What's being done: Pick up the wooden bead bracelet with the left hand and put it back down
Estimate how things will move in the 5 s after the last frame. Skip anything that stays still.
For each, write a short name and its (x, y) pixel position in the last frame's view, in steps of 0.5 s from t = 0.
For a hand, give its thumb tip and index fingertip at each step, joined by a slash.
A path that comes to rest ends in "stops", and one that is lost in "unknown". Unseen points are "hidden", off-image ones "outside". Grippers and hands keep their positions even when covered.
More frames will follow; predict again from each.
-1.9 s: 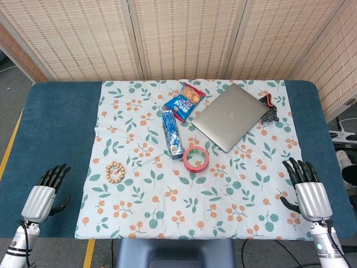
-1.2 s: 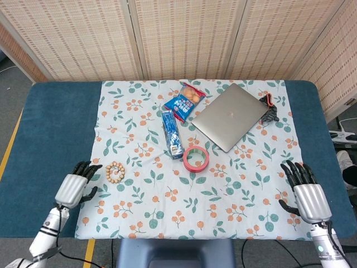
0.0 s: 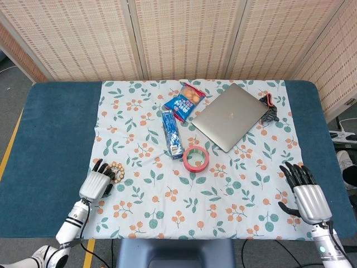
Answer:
wooden bead bracelet: (115, 172) (111, 173) (93, 157) (93, 153) (89, 148) (90, 150) (101, 157) (107, 163) (109, 164) (112, 164) (112, 165)
left robot hand: (112, 184)/(114, 175) (110, 179)/(112, 171) (94, 159)/(93, 155) (92, 150)/(96, 156) (89, 142)/(98, 152) (90, 145)/(101, 154) (98, 151)/(109, 162) (103, 157)/(116, 168) (106, 160)/(118, 170) (111, 162)/(121, 171) (108, 161)/(123, 170)

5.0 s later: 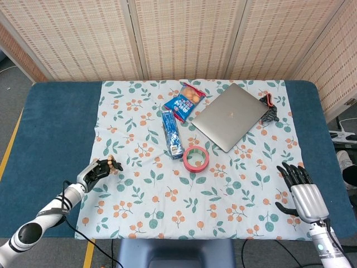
wooden bead bracelet: (112, 165) (111, 163) (109, 161) (109, 163) (110, 164) (111, 164) (112, 165) (113, 167) (110, 164) (115, 169) (123, 166)
left robot hand: (108, 161)/(123, 170) (107, 160)/(122, 168) (105, 158)/(120, 166) (105, 155)/(120, 169) (112, 160)/(122, 169) (110, 161)/(122, 169) (111, 163)/(123, 171) (112, 167)/(125, 173) (111, 169)/(119, 174) (113, 177)/(122, 178) (119, 181)/(126, 164)

